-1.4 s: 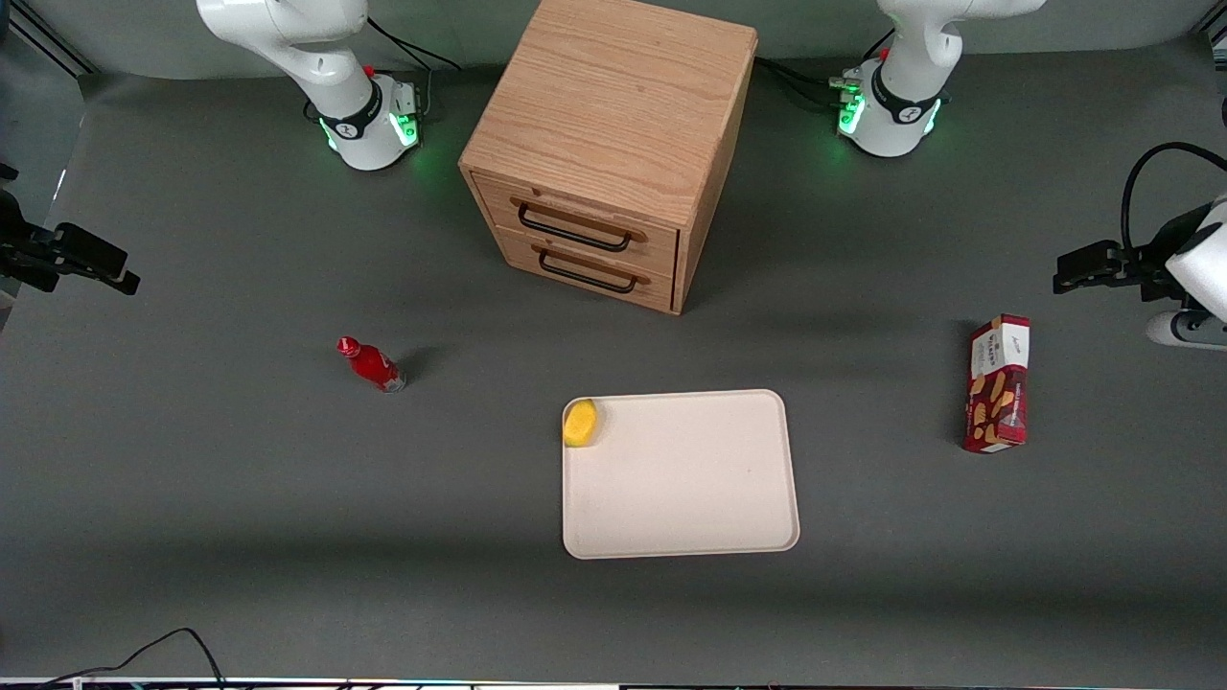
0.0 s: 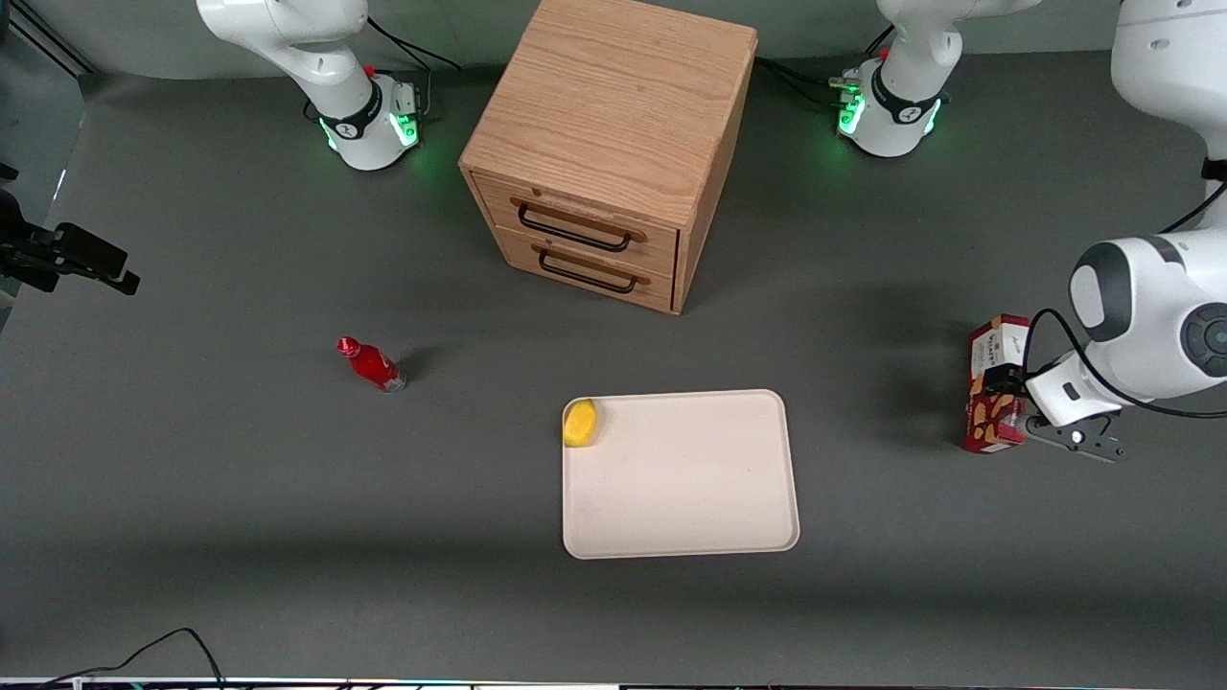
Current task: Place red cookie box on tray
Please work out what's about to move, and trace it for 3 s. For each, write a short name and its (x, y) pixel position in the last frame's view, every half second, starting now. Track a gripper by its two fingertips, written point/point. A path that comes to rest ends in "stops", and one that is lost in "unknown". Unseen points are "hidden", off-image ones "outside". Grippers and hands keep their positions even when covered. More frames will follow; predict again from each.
red cookie box: (997, 383) (1005, 385) (1012, 385) (901, 386) (811, 409) (771, 448) (772, 454)
right gripper: (984, 391)/(987, 374) (990, 397)/(996, 376) (1001, 397)/(1007, 378) (888, 400)/(894, 381) (797, 424)/(802, 404) (784, 442)/(787, 421) (877, 384)/(878, 365)

